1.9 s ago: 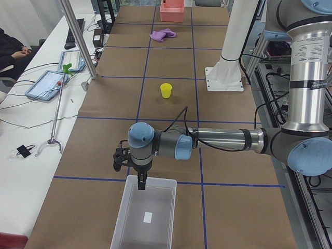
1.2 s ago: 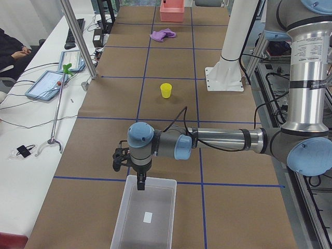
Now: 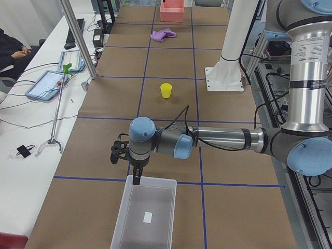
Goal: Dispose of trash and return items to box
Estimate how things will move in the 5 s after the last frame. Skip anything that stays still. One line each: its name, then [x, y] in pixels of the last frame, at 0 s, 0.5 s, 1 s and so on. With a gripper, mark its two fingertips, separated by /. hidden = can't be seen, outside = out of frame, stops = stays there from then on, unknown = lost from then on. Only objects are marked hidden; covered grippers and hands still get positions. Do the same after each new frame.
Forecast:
robot's left gripper: [137, 182]/[140, 163] [136, 179]/[138, 161] [137, 160]/[137, 143] [143, 145]/[141, 130] [149, 126]/[147, 113] [161, 108]/[159, 96] [171, 97]/[168, 86] [170, 92]/[168, 82] [170, 94]/[167, 85] [167, 97]/[165, 89] [167, 92]/[167, 92]

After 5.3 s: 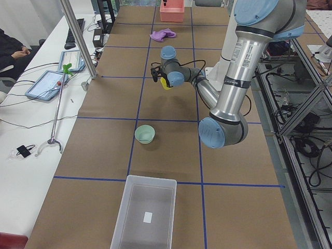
yellow cup: [166, 82] [147, 86] [142, 117] [139, 150] [137, 180] [146, 189] [151, 194] [153, 195] stops
robot's left gripper: [168, 87]/[168, 86] [149, 89]/[149, 89] [132, 124]/[132, 124] [130, 168]/[130, 167] [137, 187]/[137, 186] [147, 196]/[147, 196] [150, 201]/[150, 200] [150, 198]/[150, 198] [152, 201]/[152, 197] [147, 199]/[148, 185] [139, 182]/[140, 163]
robot's right gripper: [165, 6]/[166, 3] [165, 7]/[165, 4] [165, 8]/[164, 4] [165, 8]/[164, 5] [165, 13]/[165, 9] [167, 19]/[167, 15] [167, 22]/[166, 18] stops

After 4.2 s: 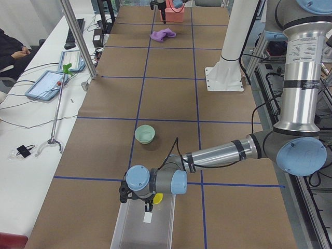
purple cloth: [163, 35] [163, 35] [163, 35] [163, 35] [163, 35] [163, 28] [163, 17] [163, 7] [170, 1] [173, 1] [174, 1]
robot's left gripper: [151, 201]/[151, 196] [143, 193]/[145, 174] [136, 172]/[137, 153] [131, 158]/[133, 140] [129, 154]/[131, 136] [129, 153]/[131, 135] [128, 142]/[129, 125] [133, 137]/[132, 122] [134, 146]/[133, 131] [135, 153]/[135, 139] [142, 146]/[141, 133]
robot's right gripper: [165, 24]/[165, 19] [165, 24]/[165, 19] [165, 26]/[164, 21] [165, 34]/[163, 29] [166, 38]/[164, 34] [163, 32]/[163, 32] [162, 21]/[162, 20] [163, 2]/[163, 2] outside outside outside

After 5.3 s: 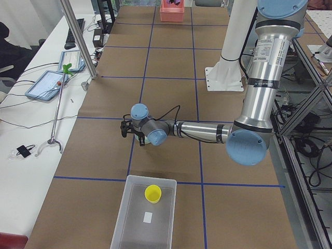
pale green bowl: [145, 134] [142, 131] [142, 136] [141, 141] [141, 150] [141, 175] [141, 201] [139, 221] [139, 230] [141, 229] [143, 229]
purple cloth: [174, 1] [175, 2] [175, 5] [174, 8] [174, 11] stops
robot's left gripper: [142, 144]/[141, 135] [143, 138]/[143, 137] [146, 133]/[146, 132] [144, 133]/[143, 133] [141, 158]/[141, 158] [148, 198]/[148, 197] [152, 223]/[151, 223] [146, 238]/[146, 237] [145, 245]/[145, 244] [145, 235]/[144, 234] [147, 232]/[147, 231]

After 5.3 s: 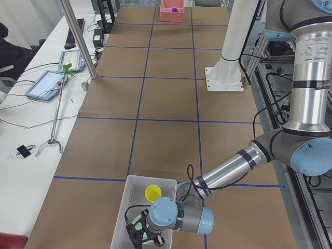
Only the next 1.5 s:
robot's left gripper: [152, 238]/[147, 225] [141, 224]/[139, 202] [129, 182]/[131, 161] [133, 166]/[136, 148]
robot's right gripper: outside outside outside [171, 1]/outside

